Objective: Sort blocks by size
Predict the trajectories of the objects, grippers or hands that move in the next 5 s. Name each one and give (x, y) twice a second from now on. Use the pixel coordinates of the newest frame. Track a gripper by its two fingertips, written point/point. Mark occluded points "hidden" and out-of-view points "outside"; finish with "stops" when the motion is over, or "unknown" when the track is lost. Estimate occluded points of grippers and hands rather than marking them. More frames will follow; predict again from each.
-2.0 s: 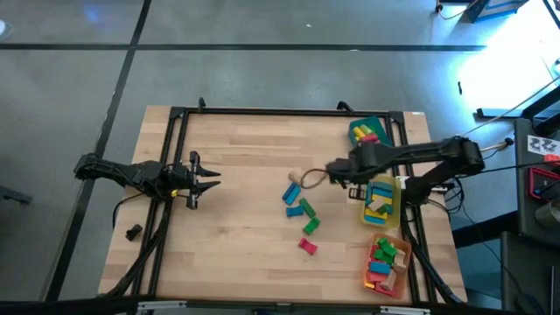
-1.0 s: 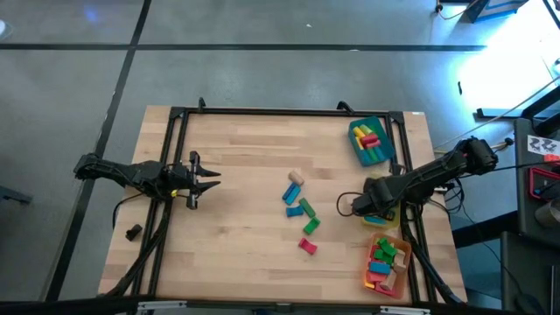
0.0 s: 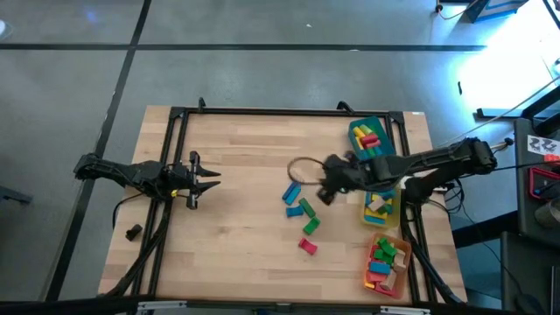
plain wooden cylinder: (296, 178) hidden hidden hidden hidden (306, 171) (333, 148) (354, 137) (362, 139) (364, 144) (364, 144)
robot's right gripper: (322, 180)/(328, 172) (293, 169)/(299, 161) (289, 175)/(295, 168) (291, 178)/(296, 171) (293, 178)/(297, 173) (304, 165)/(308, 159) (339, 141)/(344, 135) (357, 130)/(363, 126) (355, 133)/(365, 126) (336, 158)/(339, 147) (325, 200)/(327, 188)

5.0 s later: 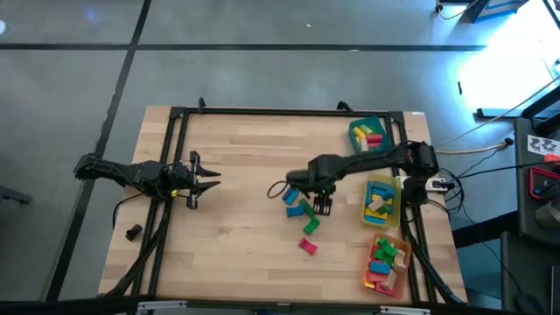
green arch block: (312, 226) (312, 226) (312, 226) (312, 226) (313, 227) (315, 227) hidden hidden hidden hidden (396, 279)
robot's right gripper: (325, 200)/(327, 188) (314, 224)/(318, 212) (314, 222)/(320, 212) (316, 223)/(321, 216) (315, 223)/(316, 221) (324, 222)/(325, 221) (355, 234)/(356, 232) (393, 261)/(394, 259) (406, 273)/(406, 266) (384, 274)/(384, 263) (320, 263)/(323, 253)

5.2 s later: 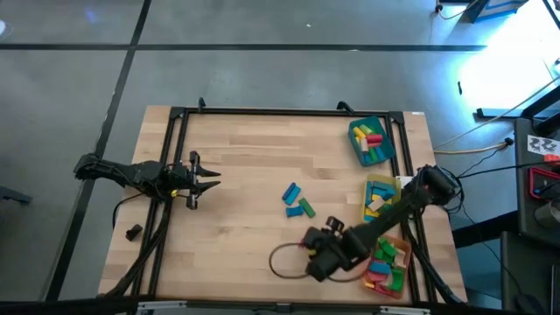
robot's right gripper: (312, 252)/(316, 242) (299, 249)/(304, 240) (301, 247)/(306, 239) (306, 247)/(310, 239) (306, 248)/(310, 239) (306, 250)/(310, 242) (307, 249)/(309, 244) (330, 265)/(332, 259) (371, 276)/(373, 270) (386, 274)/(389, 268) (393, 280)/(398, 266)

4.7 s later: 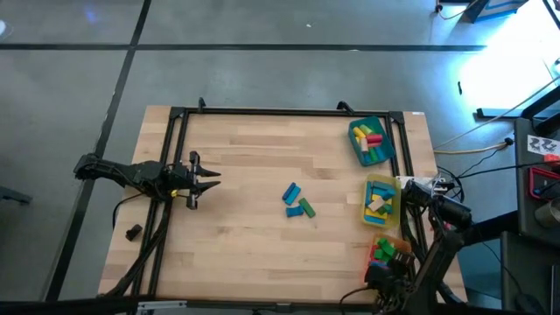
robot's right gripper: (386, 273)/(390, 263) (385, 281)/(388, 267) (342, 257)/(343, 243) (307, 227)/(310, 213) (300, 209)/(306, 197) (308, 217)/(313, 206) (309, 215)/(315, 205) (309, 216)/(313, 210) (330, 206)/(332, 201) (356, 203)/(359, 198) (380, 211)/(383, 205)

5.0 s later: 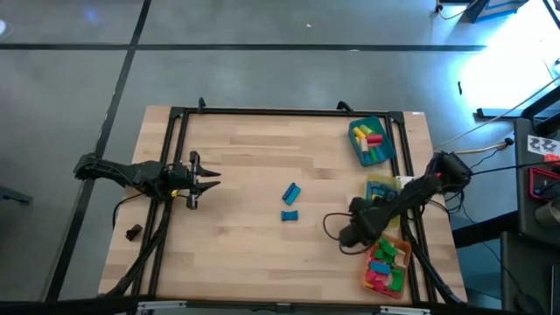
robot's right gripper: (380, 211)/(383, 205) (382, 214)/(386, 207) (370, 217)/(373, 207) (306, 242)/(306, 230) (288, 225)/(288, 214) (287, 224)/(287, 214) (285, 223)/(286, 213) (285, 222)/(286, 212) stops

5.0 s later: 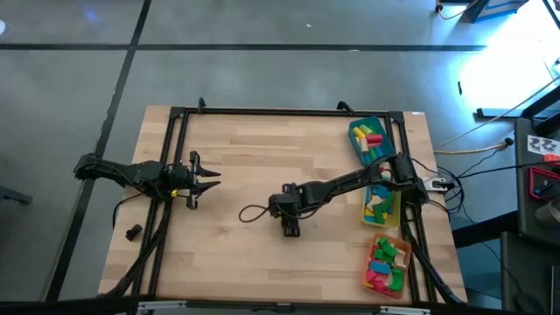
blue arch block: hidden hidden (332, 211) (342, 200) hidden hidden (382, 255) (387, 254) stops
robot's right gripper: (283, 222)/(283, 209) (298, 219)/(298, 212) (327, 219)/(326, 210) (338, 201)/(336, 192) (349, 230)/(348, 222) (374, 257)/(372, 248) (384, 265)/(381, 253) (369, 258)/(365, 247) (322, 221)/(317, 212) (293, 204)/(288, 194) (287, 195)/(283, 185)

